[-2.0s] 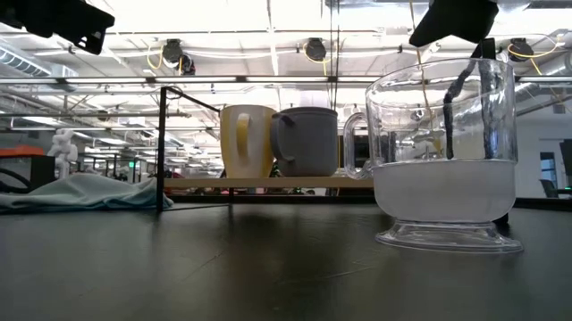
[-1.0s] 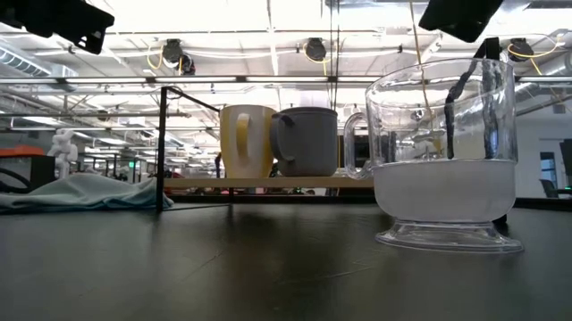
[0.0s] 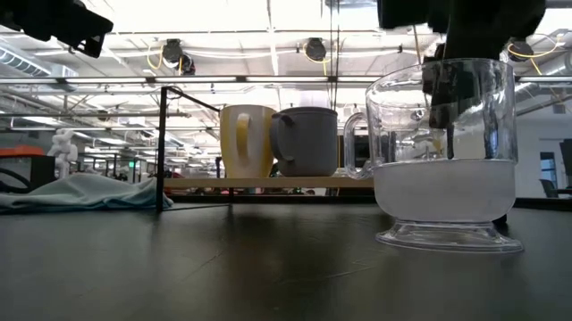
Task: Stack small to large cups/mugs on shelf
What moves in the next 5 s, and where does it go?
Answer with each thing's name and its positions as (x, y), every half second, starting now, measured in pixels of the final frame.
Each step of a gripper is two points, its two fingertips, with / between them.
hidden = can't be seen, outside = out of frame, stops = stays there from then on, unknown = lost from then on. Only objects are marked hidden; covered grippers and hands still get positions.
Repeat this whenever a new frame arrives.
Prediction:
clear footed mug: (442, 153) (480, 150) (498, 145) (500, 146) (519, 153) (520, 153) stops
right gripper: (436, 127)/(428, 92) (441, 133)/(428, 103) (441, 134)/(430, 114) (440, 131)/(436, 122) (456, 130)/(447, 123) (466, 123)/(439, 124) (465, 110)/(430, 118) (441, 75)/(421, 81) (443, 67)/(432, 66) (470, 85)/(455, 78) (497, 103)/(478, 89)

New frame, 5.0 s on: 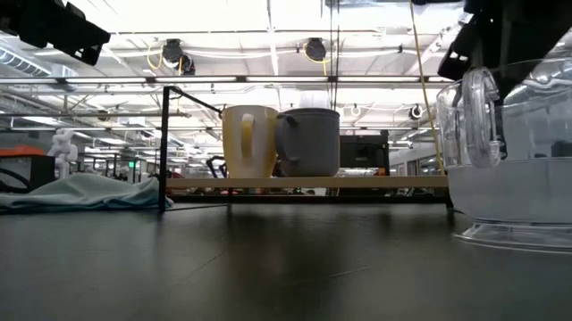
clear footed mug: (524, 153) (524, 153) (528, 153) (513, 134) (493, 133) (476, 98) (432, 92) (405, 106) (385, 120) (384, 108) (394, 117)
right gripper: (497, 103)/(478, 89) (474, 96)/(454, 89) (509, 132)/(474, 116) (460, 131)/(448, 122) (432, 130)/(427, 122) (427, 105)/(423, 97) (398, 96)/(394, 90) (379, 105)/(376, 100) (366, 115)/(363, 110) (366, 103)/(363, 98) (376, 111)/(374, 105)

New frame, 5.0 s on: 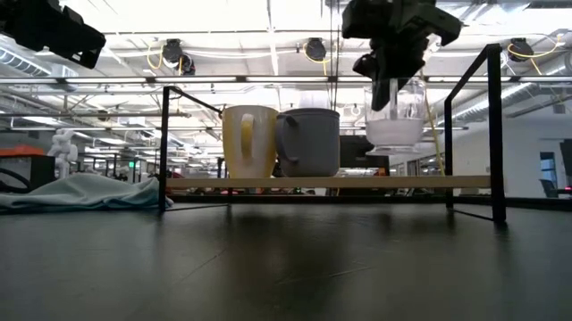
clear footed mug: (394, 117) (401, 130) (403, 137) (397, 135) (398, 138) stops
left gripper: (105, 38)/(93, 43) (105, 38)/(93, 43) (105, 38)/(93, 43) (105, 38)/(93, 43) (105, 38)/(93, 43) (105, 38)/(93, 43) (105, 39)/(94, 44) (105, 39)/(95, 45) (108, 41)/(104, 50) (112, 36)/(113, 48) (112, 36)/(113, 48)
right gripper: (376, 111)/(374, 105) (381, 122)/(379, 117) (383, 129)/(380, 123) (378, 127)/(375, 121) (382, 134)/(380, 128) (379, 132)/(378, 127) (372, 123)/(374, 118) (366, 113)/(371, 110) (352, 102)/(356, 99) (332, 97)/(336, 95) (324, 115)/(329, 112)

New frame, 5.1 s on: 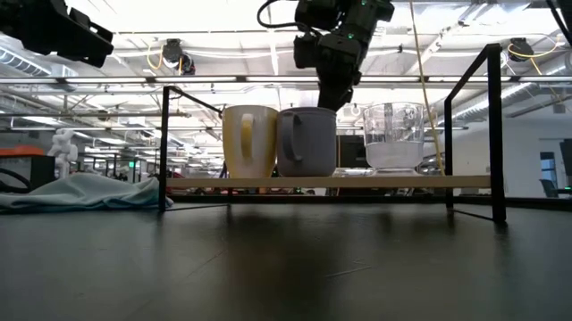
left gripper: (112, 36)/(113, 48) (112, 36)/(113, 48) (112, 36)/(113, 48) (111, 36)/(112, 49) (111, 37)/(110, 50) (111, 38)/(110, 51) (111, 38)/(109, 50) (111, 38)/(109, 50) (120, 32)/(116, 43) (132, 24)/(125, 34) (123, 6)/(115, 15)
right gripper: (323, 119)/(327, 116) (311, 117)/(316, 115) (312, 119)/(316, 118) (312, 117)/(317, 116) (313, 115)/(317, 114) outside outside outside outside (374, 8)/(378, 6) outside

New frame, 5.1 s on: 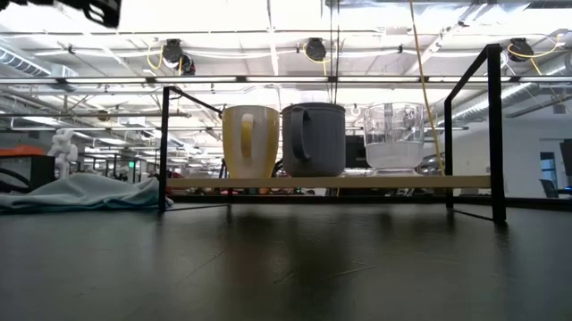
left gripper: (120, 2)/(113, 11) outside outside outside outside outside (129, 45)/(128, 50) (133, 64)/(131, 68) (130, 85)/(129, 90) (132, 87)/(132, 92) (137, 88)/(136, 93)

